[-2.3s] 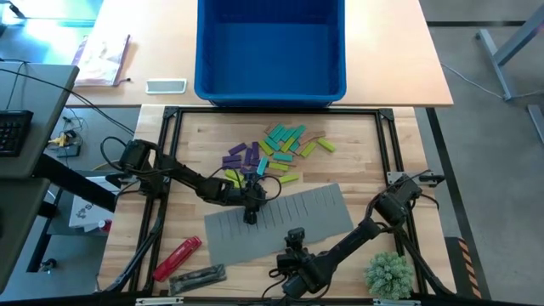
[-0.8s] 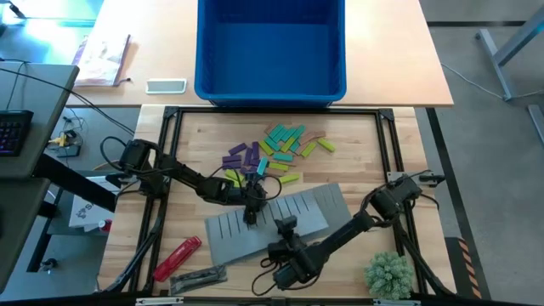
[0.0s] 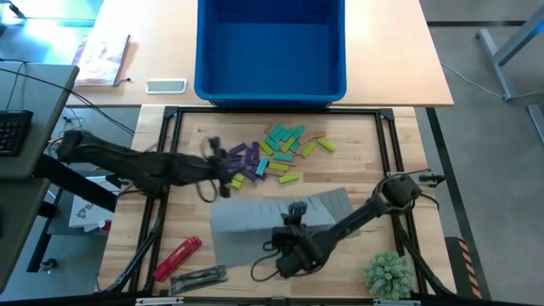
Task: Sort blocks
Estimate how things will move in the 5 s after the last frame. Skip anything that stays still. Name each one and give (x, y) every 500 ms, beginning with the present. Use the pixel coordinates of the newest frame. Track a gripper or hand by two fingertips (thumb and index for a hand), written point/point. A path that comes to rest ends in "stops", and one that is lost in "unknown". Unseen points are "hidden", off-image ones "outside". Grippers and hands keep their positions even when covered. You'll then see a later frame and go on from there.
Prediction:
gray slotted divider: (274, 217) (282, 189) (279, 137) (266, 123) (253, 144) (255, 161) (281, 151) (261, 134) (258, 138) (262, 153) (251, 138)
robot's left gripper: (245, 157)/(246, 166) (207, 130)/(211, 139) (207, 134)/(211, 143) (208, 144)/(210, 154) (202, 164)/(198, 177) (212, 168)/(207, 185) (210, 153)/(209, 172) (220, 153)/(219, 172) (222, 156)/(222, 157) (219, 154)/(219, 154) (193, 142)/(193, 142)
robot's right gripper: (282, 213)/(282, 213) (291, 184)/(291, 184) (287, 132)/(287, 132) (271, 124)/(271, 124) (261, 167)/(261, 167) (267, 167)/(267, 167) (256, 163)/(256, 163) (242, 151)/(242, 151) (240, 150)/(240, 150) (229, 156)/(229, 150) (238, 166)/(243, 148)

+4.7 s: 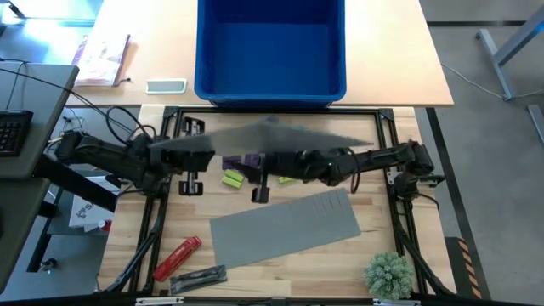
gray slotted divider: (258, 140) (246, 137) (241, 145) (240, 147) (241, 146) (241, 146) (248, 148) (269, 155) (278, 169) (276, 172) (274, 175)
robot's left gripper: (211, 149)/(211, 149) (195, 142)/(195, 142) (196, 146)/(196, 146) (195, 146)/(195, 146) (195, 143)/(195, 143) (195, 142)/(195, 142) (203, 142)/(203, 146) (208, 143)/(209, 156) (227, 165)/(226, 177) (249, 178)/(246, 190) (251, 184)/(251, 184)
robot's right gripper: (226, 163)/(228, 148) (247, 165)/(252, 147) (268, 167)/(273, 148) (295, 167)/(298, 155) (300, 158)/(300, 157) (301, 167)/(303, 160) (306, 160)/(306, 160) (315, 166)/(315, 166) (312, 179)/(312, 179) (301, 182)/(301, 182) (299, 180)/(299, 179)

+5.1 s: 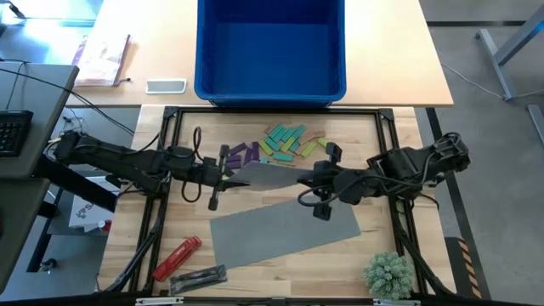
gray slotted divider: (274, 176) (272, 182) (272, 184) (272, 184) (270, 185) (263, 189) (260, 194) (264, 198) (271, 185) (274, 177) (276, 171)
purple block: (237, 149) (237, 149) (237, 149) (237, 149) (237, 149) (237, 149) (237, 149) (236, 146) (231, 135) stops
purple block: (232, 158) (232, 158) (232, 158) (232, 158) (232, 158) (232, 158) (232, 158) (232, 156) (232, 146) stops
purple block: (232, 165) (232, 165) (232, 165) (232, 165) (232, 165) (232, 165) (232, 165) (232, 162) (234, 152) stops
purple block: (248, 156) (248, 156) (248, 156) (248, 156) (248, 156) (248, 156) (248, 156) (249, 151) (251, 127) (252, 121) (252, 121)
purple block: hidden (253, 162) (253, 162) (253, 162) (253, 162) (253, 162) (253, 162) (257, 159) (270, 148) stops
purple block: hidden (248, 174) (248, 174) (248, 174) (248, 174) (248, 174) (248, 174) (255, 172) (286, 165) (292, 165) (297, 169)
purple block: hidden (258, 173) (258, 173) (258, 173) (258, 173) (258, 173) (258, 173) (267, 173) (305, 177) (321, 183) (321, 183)
lime green block: hidden (234, 175) (234, 175) (234, 175) (234, 175) (234, 175) (234, 175) (236, 168) (249, 140) (258, 133) (258, 133)
lime green block: hidden (232, 182) (232, 182) (232, 182) (232, 182) hidden (232, 182) (233, 177) (237, 160) stops
lime green block: (266, 148) (266, 148) (266, 148) (266, 148) (266, 148) (266, 148) (266, 148) (268, 146) (275, 137) stops
lime green block: hidden (279, 167) (279, 167) (279, 167) (279, 167) (279, 167) (279, 167) (282, 165) (295, 161) (297, 162) (300, 163)
lime green block: hidden (289, 178) (289, 178) hidden hidden hidden (289, 178) (293, 180) (308, 189) (311, 188) hidden
teal block: (262, 167) (262, 167) (262, 167) (262, 167) (262, 167) (262, 167) (262, 167) (265, 165) (277, 159) (280, 163) (285, 164)
plain wooden block: hidden (275, 173) (275, 173) (275, 173) (275, 173) (275, 173) (275, 173) (284, 175) (326, 183) (349, 183) (349, 183)
robot's left gripper: (250, 184)/(250, 184) (233, 181)/(233, 181) (230, 182)/(230, 182) (230, 184)/(230, 184) (230, 184)/(230, 186) (231, 180)/(228, 189) (220, 170)/(218, 180) (217, 174)/(215, 184) (217, 176)/(215, 186) (217, 175)/(215, 185) (219, 169)/(218, 179)
robot's right gripper: (298, 181)/(298, 179) (305, 184)/(309, 169) (278, 193)/(282, 177) (263, 189)/(266, 178) (266, 186)/(266, 185) (274, 190)/(274, 190) (288, 202)/(288, 202) (298, 216)/(298, 216) (300, 216)/(300, 216) (311, 193)/(311, 193) (313, 173)/(313, 173)

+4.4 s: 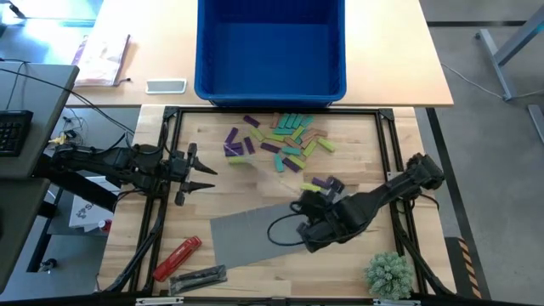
gray slotted divider: (274, 178) (276, 172) (278, 165) (271, 173) (263, 184) (254, 195) (252, 195) (252, 192) (253, 189) (255, 185) (256, 183)
purple block: (233, 146) (233, 146) (233, 146) (228, 146) (223, 147) (217, 147) stops
purple block: (234, 152) (234, 152) (234, 152) (225, 154) (214, 156) (203, 158) hidden hidden hidden hidden hidden
purple block: (249, 144) (249, 144) (249, 144) (245, 145) (241, 146) (236, 147) stops
purple block: (270, 148) (266, 147) (263, 146) (259, 144) (256, 141) (252, 139) stops
purple block: (291, 164) (296, 168) (302, 173) (303, 173) (303, 173) (303, 173) (303, 173) (303, 173) (303, 173) hidden hidden
teal block: (279, 162) (284, 164) (289, 165) stops
robot's left gripper: (217, 175)/(215, 186) (218, 171)/(216, 181) (230, 170)/(231, 178) (236, 171)/(239, 178) (239, 181)/(239, 194) (239, 179)/(236, 195) (242, 180)/(238, 194) (238, 187)/(238, 188) (237, 176)/(237, 176) stops
robot's right gripper: (308, 199)/(308, 199) (314, 173)/(314, 173) (299, 182)/(299, 182) (278, 211)/(278, 211) (278, 222)/(278, 222) (280, 225)/(280, 225) (279, 226)/(279, 226) (278, 227)/(278, 227) (276, 212)/(281, 206) (251, 195)/(256, 183) (240, 187)/(243, 175)

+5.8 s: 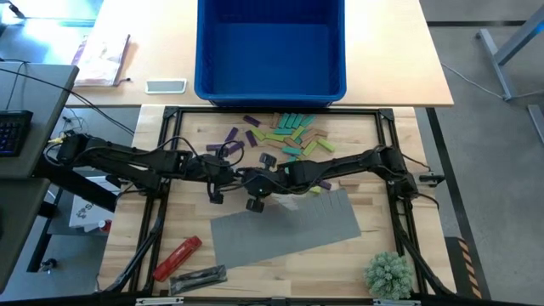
gray slotted divider: (253, 183) (253, 182) (253, 183) (252, 183) (249, 161) (248, 110) (269, 55) (278, 40) stops
hand on the right: outside outside outside outside outside outside (274, 286)/(303, 274) (272, 286)/(303, 273) (274, 283)/(306, 269) (277, 274)/(308, 259) (273, 267)/(304, 252)
robot's left gripper: (241, 179)/(241, 179) (242, 178)/(242, 179) (244, 171)/(244, 178) (235, 160)/(235, 170) (205, 146)/(206, 157) (199, 153)/(198, 164) (214, 163)/(213, 173) (217, 150)/(219, 159) (218, 127)/(222, 135) (235, 98)/(240, 105) (239, 84)/(245, 90)
robot's right gripper: (247, 183)/(248, 179) (248, 180)/(248, 180) (247, 180)/(247, 180) (247, 180)/(247, 180) (244, 167)/(244, 167) (253, 114)/(253, 114) (272, 45)/(272, 45) (282, 29)/(282, 29) stops

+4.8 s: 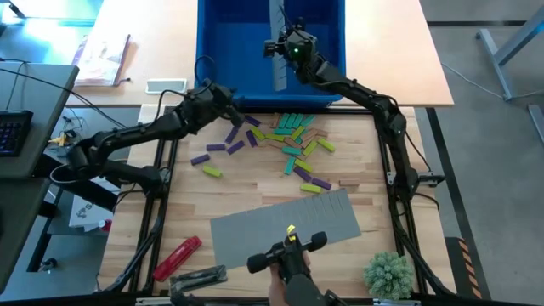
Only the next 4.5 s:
hand on the left: outside outside (205, 295)/(196, 284) (200, 293)/(190, 283) (195, 292)/(184, 281) (193, 290)/(181, 279) (196, 287)/(184, 277) (198, 286)/(190, 275) (207, 290)/(201, 280) (209, 292)/(202, 284)
hand on the right: (275, 266)/(304, 252) (272, 268)/(302, 253) (270, 270)/(299, 254) (270, 270)/(298, 255) (270, 271)/(298, 255) (269, 271)/(298, 256) (269, 272)/(298, 257) (268, 274)/(297, 259) stops
robot's left gripper: (238, 88)/(244, 94) (241, 83)/(246, 90) (244, 90)/(249, 96) (246, 99)/(250, 106) (245, 94)/(247, 102) (243, 94)/(245, 103) (244, 97)/(245, 106) (241, 100)/(242, 108) (243, 104)/(244, 112) (243, 109)/(243, 117)

